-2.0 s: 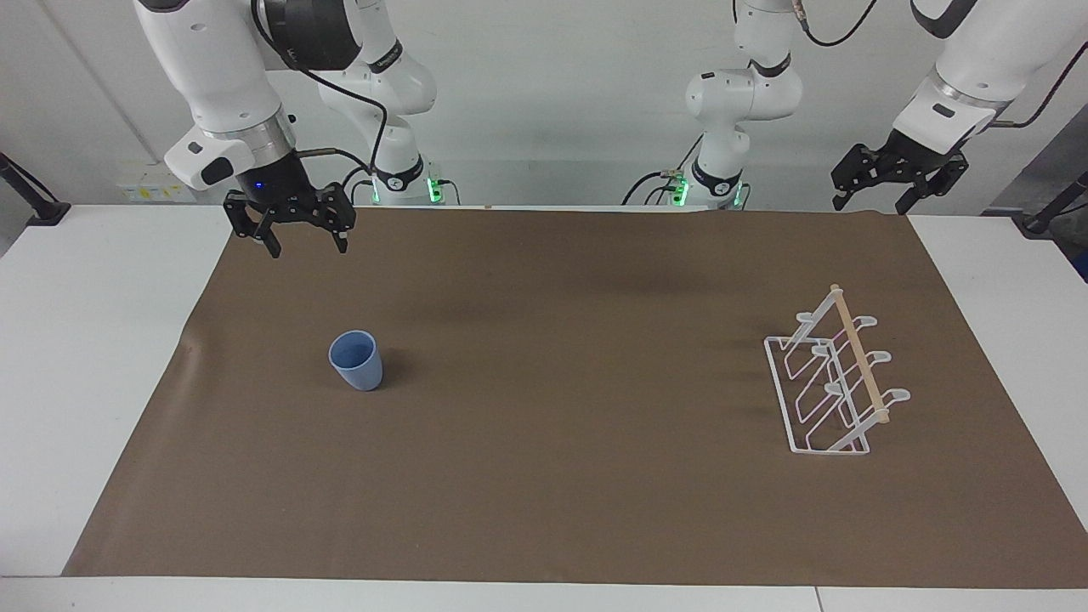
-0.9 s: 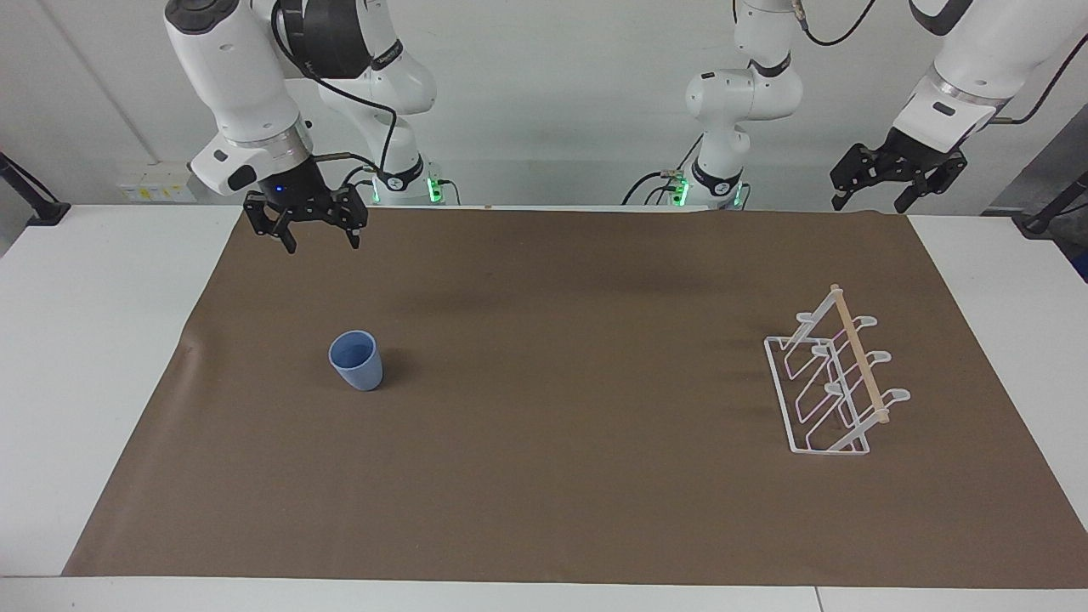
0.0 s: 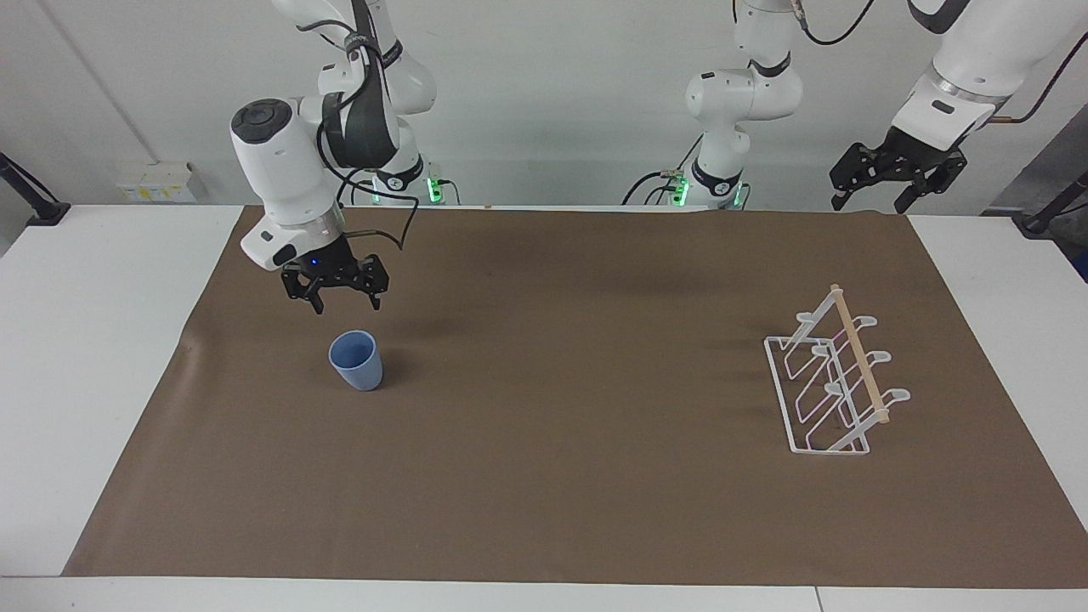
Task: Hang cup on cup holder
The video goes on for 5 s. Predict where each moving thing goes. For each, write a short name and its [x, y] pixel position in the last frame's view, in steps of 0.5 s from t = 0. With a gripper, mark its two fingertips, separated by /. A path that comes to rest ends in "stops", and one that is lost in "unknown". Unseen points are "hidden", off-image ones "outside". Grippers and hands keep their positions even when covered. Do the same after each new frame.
blue plastic cup: [355, 360] [355, 360] [358, 359] [364, 355] [358, 352] [350, 332] [333, 292] [333, 259] [383, 247] [454, 240] [517, 224]
robot's left gripper: [840, 204]/[899, 206] [840, 204]/[900, 206] [840, 204]/[900, 206] [841, 204]/[900, 206] [841, 204]/[900, 206] [841, 204]/[900, 206] [841, 204]/[900, 206] [841, 204]/[900, 206] [839, 203]/[898, 205] [817, 195]/[876, 213] [779, 181]/[826, 220]
robot's right gripper: [324, 311]/[377, 308] [357, 340]/[406, 336] [368, 344]/[415, 340] [381, 349]/[398, 347] [381, 349]/[386, 349] [375, 334]/[379, 334] [356, 289]/[361, 288] [350, 246]/[356, 246] [404, 237]/[408, 236] [471, 229]/[476, 228] [524, 220]/[527, 220]

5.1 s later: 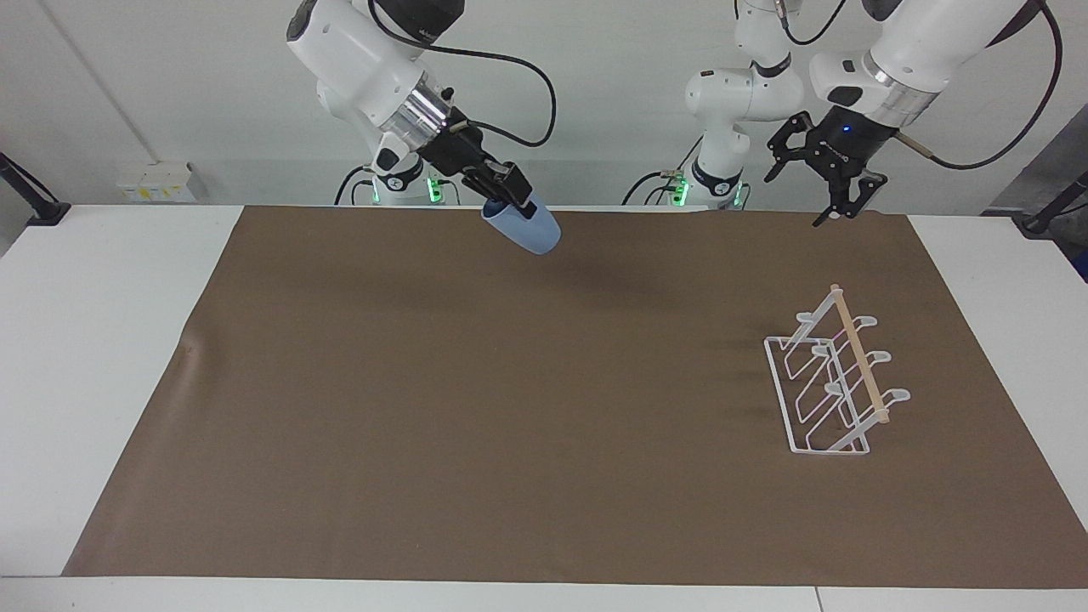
blue plastic cup: [524, 223] [585, 210] [618, 199] [639, 192] stops
robot's left gripper: [775, 180]/[820, 220] [735, 167]/[763, 213] [702, 166]/[721, 211] [681, 165]/[699, 208] [668, 167]/[685, 208] [657, 170]/[673, 212] [644, 175]/[659, 216] [635, 177]/[649, 217] [635, 185]/[647, 218] stops
robot's right gripper: [531, 218]/[534, 219] [589, 215]/[590, 217] [613, 206]/[613, 208] [630, 204]/[628, 207] stops

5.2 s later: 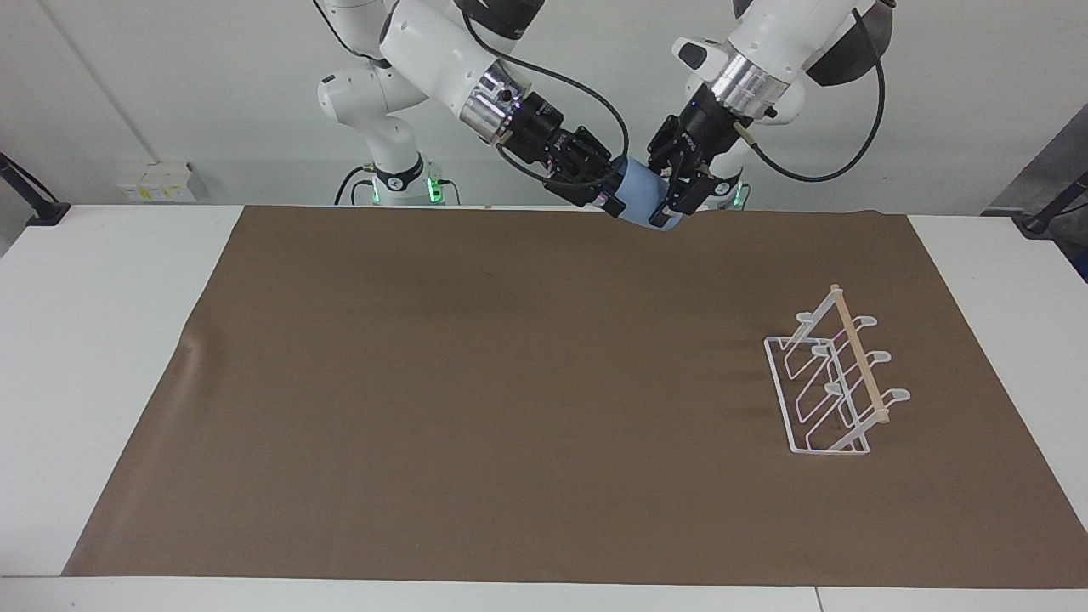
blue plastic cup: [646, 195] [671, 209] [752, 230] [813, 238] [851, 295] [877, 352] [879, 362] [875, 362] [869, 365] [846, 386] [819, 406]
robot's left gripper: [644, 190]/[657, 222] [676, 205]/[691, 235] [758, 225]/[778, 252] [819, 219]/[840, 246] [860, 280]/[885, 313] [887, 333]/[912, 368] [878, 338]/[904, 373] [882, 331]/[902, 367] [876, 340]/[894, 375] [874, 339]/[891, 376] [870, 334]/[891, 377]
robot's right gripper: [631, 197]/[623, 216] [628, 183]/[614, 215] [622, 190]/[621, 210] [570, 219]/[605, 216] [496, 234]/[549, 226] [415, 227]/[472, 221] [354, 228]/[412, 228] [330, 229]/[390, 231] [320, 230]/[381, 233] stops

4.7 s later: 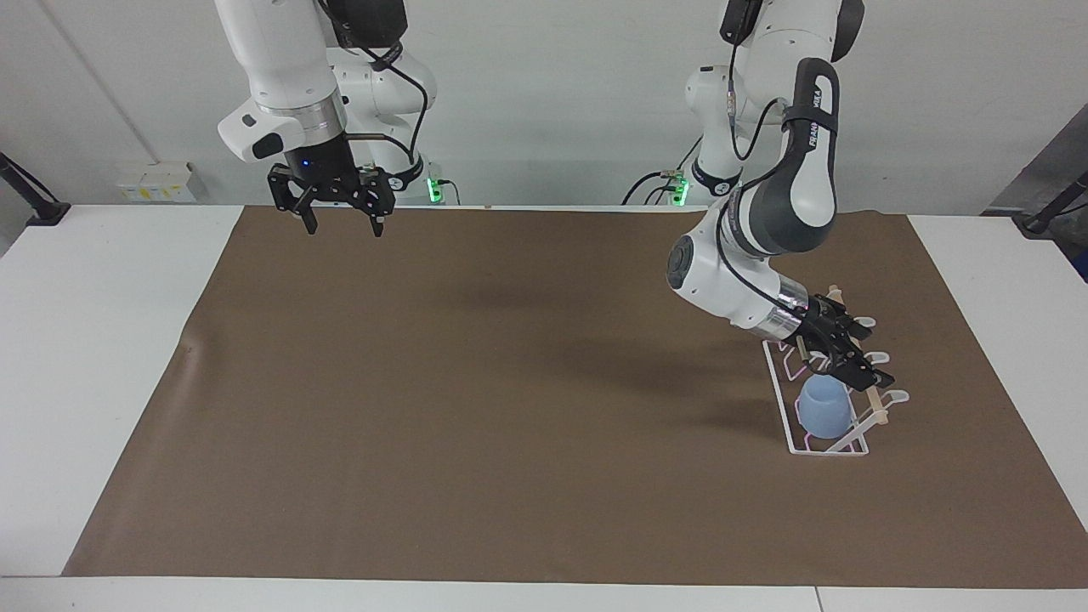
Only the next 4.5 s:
robot's left gripper: [870, 335]/[890, 379] [866, 326]/[893, 367] [853, 270]/[898, 304] [841, 231]/[902, 255] [817, 219]/[878, 235] [814, 224]/[876, 233] [837, 228]/[899, 235] [837, 230]/[897, 238] [839, 230]/[899, 238] [844, 226]/[906, 234]
robot's right gripper: [317, 230]/[377, 233] [315, 230]/[376, 234] [311, 230]/[372, 234] [291, 234]/[353, 233] [291, 234]/[354, 233] [285, 234]/[348, 234] [277, 233]/[339, 235] [277, 233]/[340, 235] [269, 233]/[331, 235] [261, 233]/[322, 236]

